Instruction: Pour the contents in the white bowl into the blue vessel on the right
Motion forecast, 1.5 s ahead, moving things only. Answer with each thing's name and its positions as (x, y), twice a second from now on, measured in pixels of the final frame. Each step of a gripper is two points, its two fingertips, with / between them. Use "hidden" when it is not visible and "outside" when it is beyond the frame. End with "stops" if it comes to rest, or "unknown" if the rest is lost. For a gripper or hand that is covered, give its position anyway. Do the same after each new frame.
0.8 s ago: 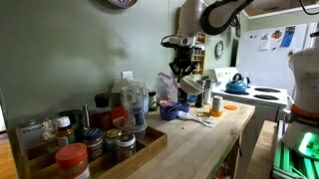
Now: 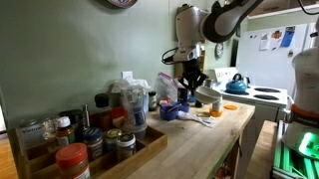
white bowl: (208, 95) (212, 103) (209, 111) (206, 118)
gripper: (193, 95)/(194, 95) (196, 104)/(197, 104) (197, 113)/(199, 112) (192, 120)/(193, 119)

